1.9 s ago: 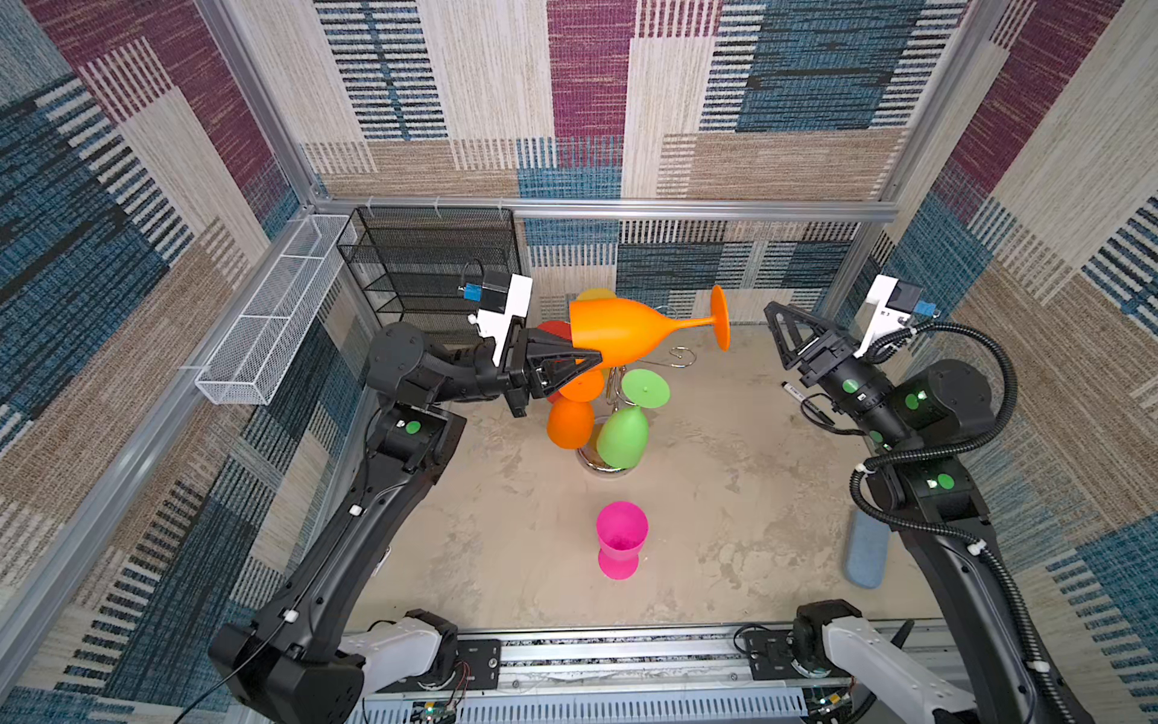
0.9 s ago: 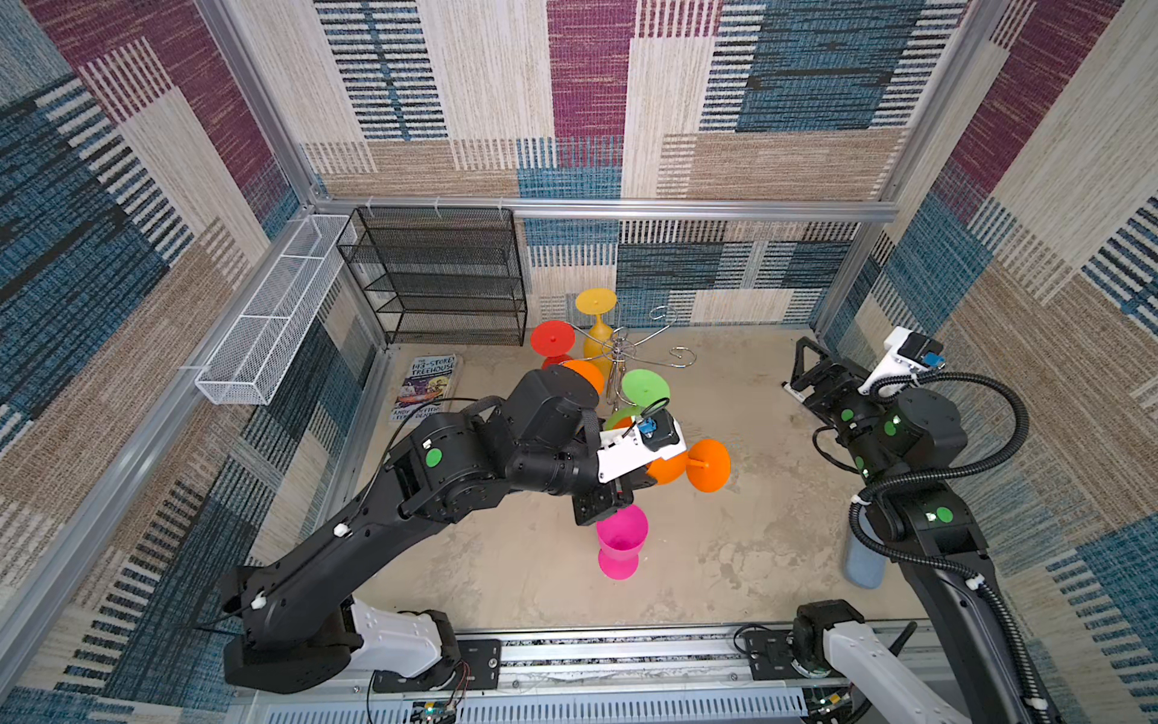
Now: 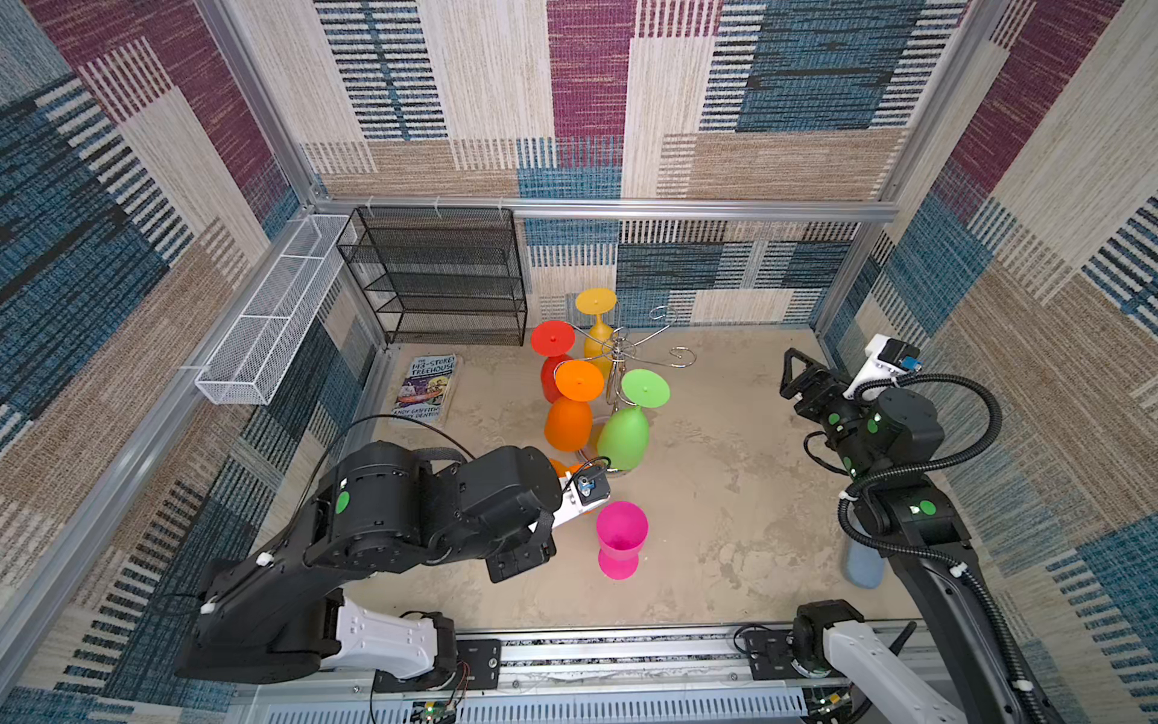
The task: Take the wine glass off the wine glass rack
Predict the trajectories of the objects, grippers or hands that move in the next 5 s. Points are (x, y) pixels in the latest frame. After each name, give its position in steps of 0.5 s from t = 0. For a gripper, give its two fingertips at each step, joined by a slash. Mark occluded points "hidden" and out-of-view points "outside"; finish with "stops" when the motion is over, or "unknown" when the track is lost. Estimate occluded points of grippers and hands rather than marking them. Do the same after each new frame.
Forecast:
orange wine glass: (557, 494) (545, 517) (551, 524) (557, 531) stops
robot's left gripper: (552, 520)/(553, 523) (554, 544)/(555, 546) (569, 558)/(570, 560) (571, 556)/(573, 558) (573, 554)/(574, 556) (569, 545)/(577, 558) (552, 506)/(566, 528) (528, 446)/(559, 473) (541, 432)/(572, 459) stops
robot's right gripper: (790, 352)/(829, 370) (782, 357)/(821, 375) (773, 363)/(810, 380) (768, 367)/(804, 384) (765, 367)/(801, 383) (764, 366)/(800, 382) (746, 370)/(772, 379) (714, 394)/(718, 395) (680, 401)/(681, 403) (666, 395)/(667, 397) (660, 389)/(661, 391)

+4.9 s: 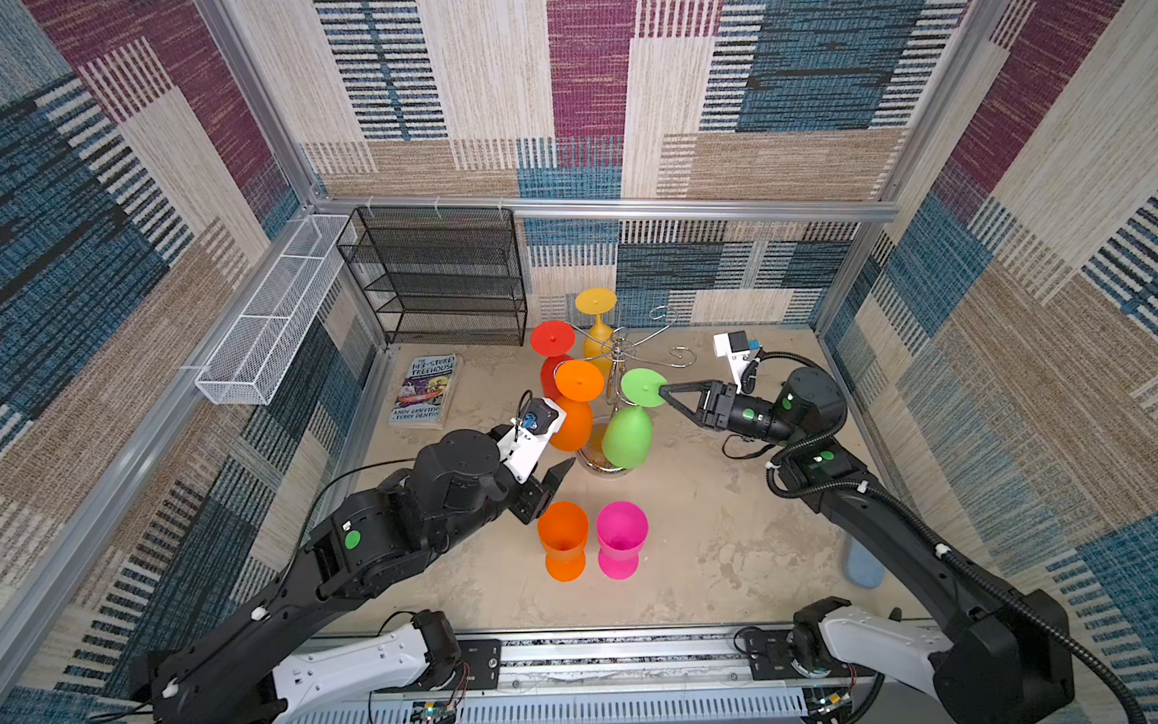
green wine glass: (631, 422) (636, 408) (639, 398) (640, 398) (639, 402) (638, 402) (633, 404) (624, 408) (622, 401) (633, 395) (652, 400)
robot's left gripper: (542, 434)/(573, 461) (543, 434)/(573, 461) (539, 434)/(570, 461) (533, 435)/(564, 463) (532, 437)/(562, 464) (531, 439)/(562, 465) (526, 446)/(556, 472) (524, 450)/(554, 475) (522, 453)/(551, 478) stops
robot's right gripper: (660, 390)/(661, 392) (661, 387)/(661, 388) (663, 386)/(663, 386) (667, 384)/(667, 385) (671, 389)/(671, 389) (665, 385)/(665, 385) (658, 383)/(659, 384) (640, 383)/(640, 384) (637, 374)/(637, 375) (647, 368)/(648, 369) (669, 377)/(670, 378)

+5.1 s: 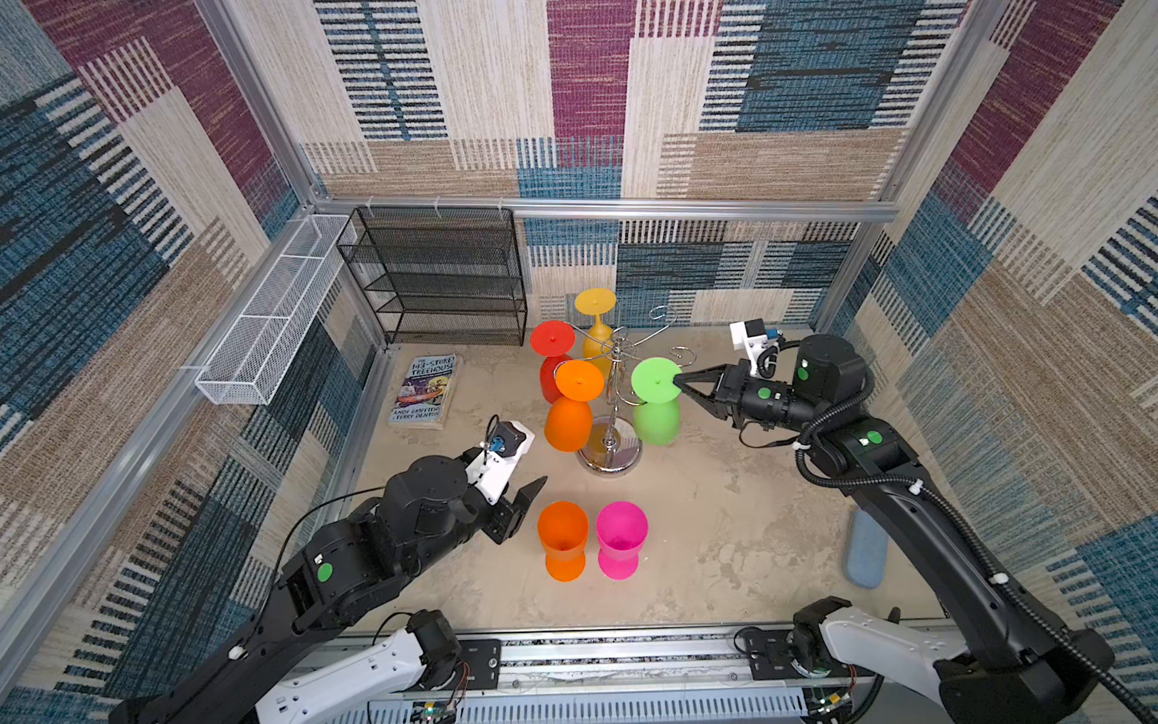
green wine glass: (657, 402) (695, 400) (713, 364) (708, 334) (694, 318) (672, 322) (658, 327) (649, 334) (643, 337) (636, 335) (634, 320)
robot's left gripper: (516, 454)/(545, 479) (522, 451)/(551, 477) (533, 440)/(562, 467) (564, 396)/(592, 420) (576, 352)/(595, 372) (597, 328)/(600, 350) (604, 324)/(597, 346) (598, 334)/(593, 347) (593, 343)/(591, 349) stops
robot's right gripper: (675, 379)/(676, 380) (720, 386)/(721, 387) (746, 361)/(746, 362) (760, 321)/(759, 322) (751, 330)/(750, 329) (740, 349)/(739, 348) (726, 353)/(725, 352) (725, 354)/(724, 353) (730, 345)/(726, 343) (727, 339)/(714, 335) (769, 318)/(773, 316)

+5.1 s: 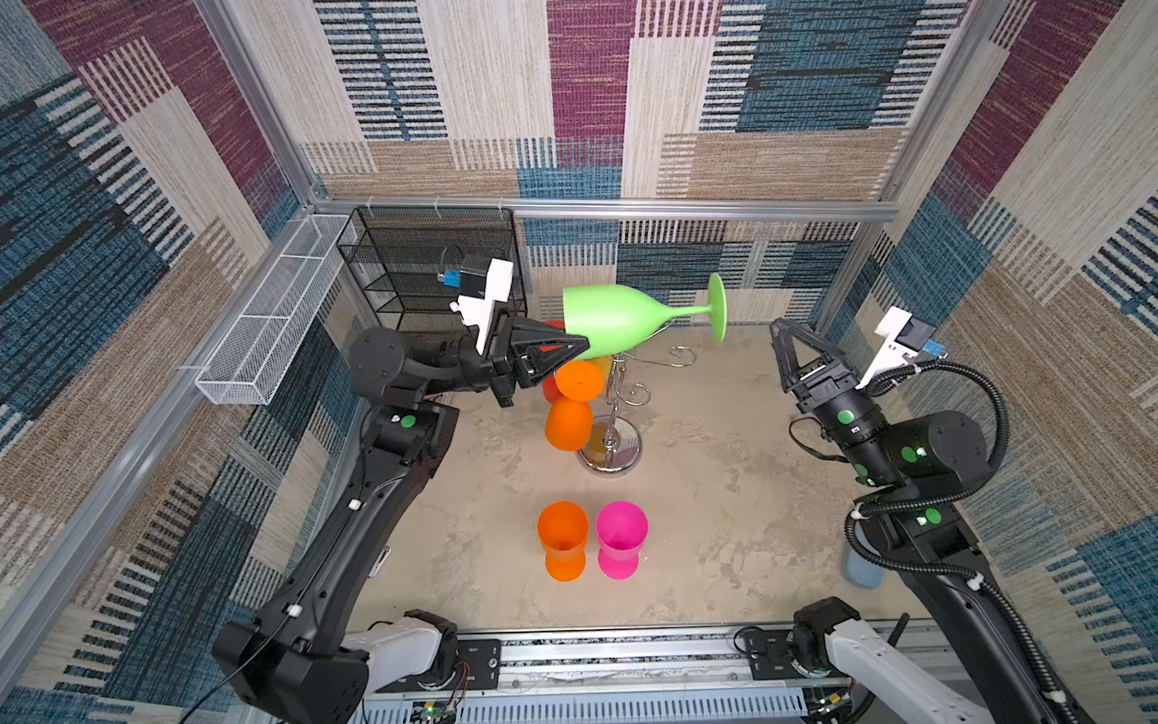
green wine glass: (633, 317) (518, 304) (445, 357) (474, 451) (497, 489) (508, 507) stops
robot's left gripper: (587, 340)/(587, 342) (509, 335)/(511, 336) (456, 373)/(458, 374) (492, 451)/(493, 452) (524, 490)/(526, 491) (525, 508)/(526, 509) (528, 515)/(530, 516) (522, 507)/(540, 515) (504, 469)/(530, 480) (534, 437)/(558, 438) (571, 415)/(583, 406)
robot's right gripper: (776, 322)/(785, 322) (796, 342)/(820, 349) (788, 356)/(815, 366) (785, 359)/(814, 370) (775, 353)/(804, 364) (768, 354)/(798, 364) (768, 359)/(798, 369) (768, 360)/(797, 370) (734, 368)/(753, 371) (713, 382)/(725, 383) (736, 375)/(756, 377)

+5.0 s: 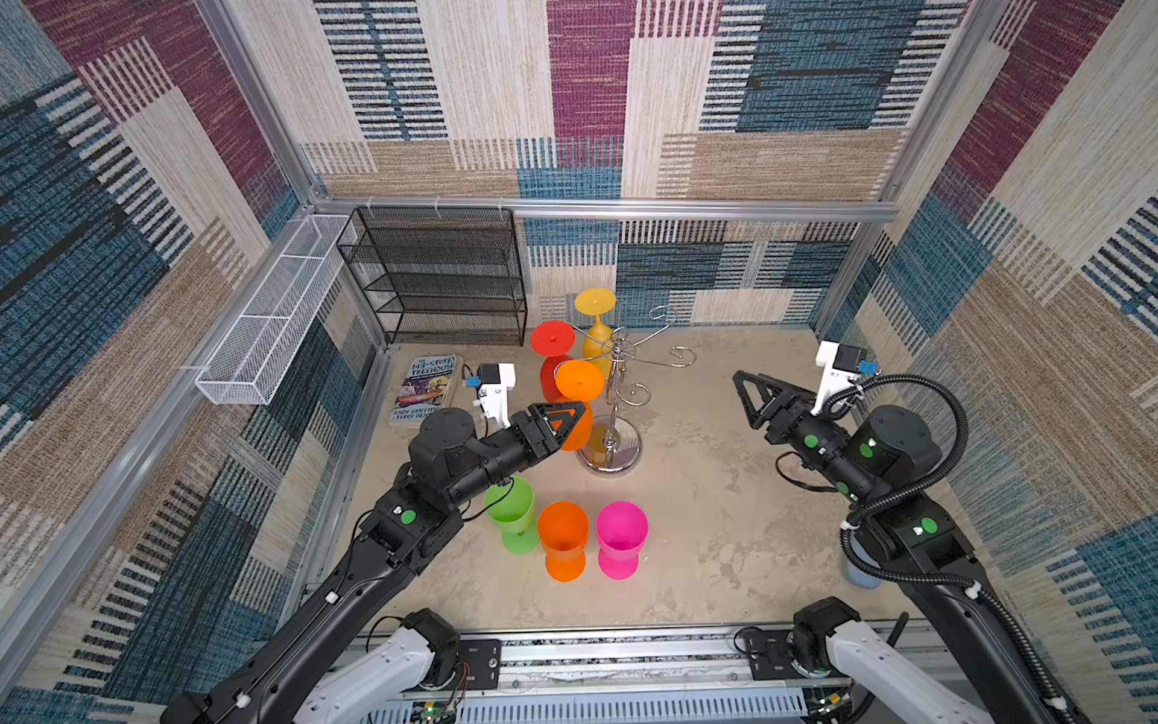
robot's left gripper: (571, 415)/(583, 406) (570, 404)/(581, 393) (575, 404)/(586, 393) (577, 399)/(586, 390) (567, 392)/(575, 385) (566, 391)/(572, 385) (568, 389)/(570, 388) (568, 386)/(569, 385) (558, 383)/(559, 382) (550, 384)/(551, 383) (561, 376)/(562, 374)

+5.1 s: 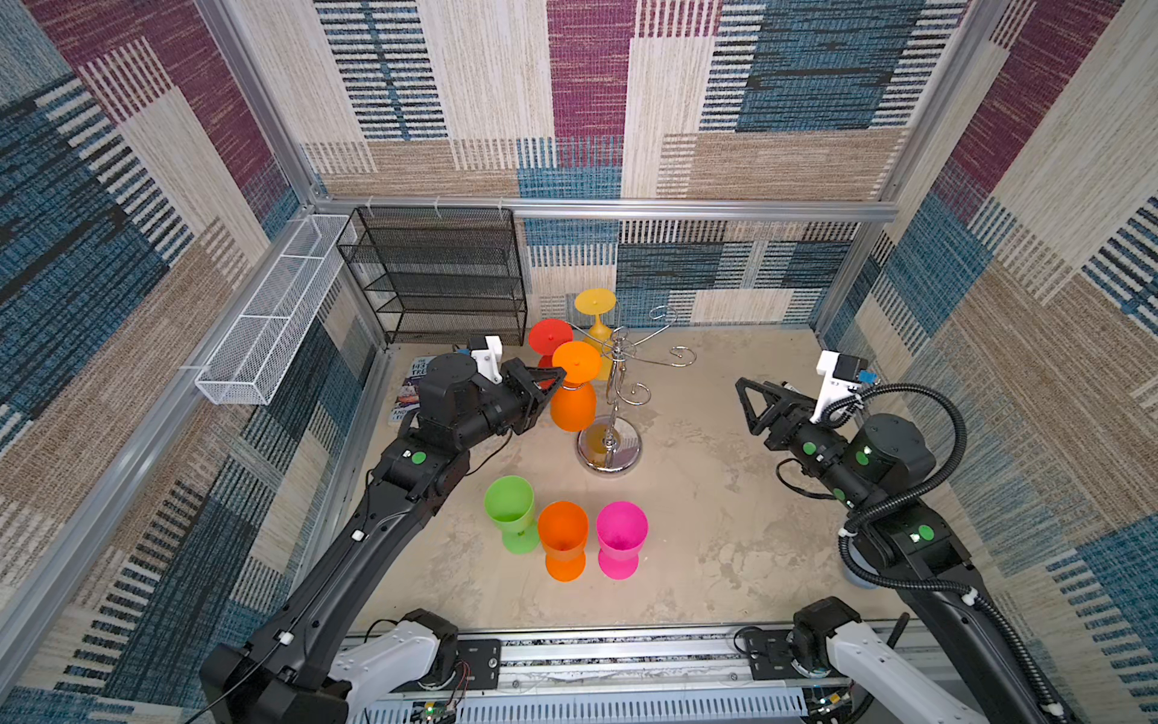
orange wine glass: (574, 389) (582, 393) (589, 405) (595, 414) (607, 384) (631, 349) (655, 315) (663, 320) (672, 323) (676, 329) (678, 333)
robot's left gripper: (563, 373)/(564, 372) (574, 376)/(575, 375) (575, 392)/(575, 391) (570, 410)/(570, 409) (573, 376)/(573, 375) (603, 324)/(602, 324) (594, 332)/(593, 332) (604, 333)/(602, 333) (615, 333)/(613, 332) stops
robot's right gripper: (739, 382)/(762, 385) (737, 382)/(760, 385) (736, 382)/(758, 386) (735, 381)/(757, 386) (722, 394)/(737, 390) (725, 416)/(724, 385) (726, 388)/(724, 355) (716, 372)/(710, 342) (712, 364)/(708, 344) (713, 361)/(711, 352) (721, 370)/(721, 367)

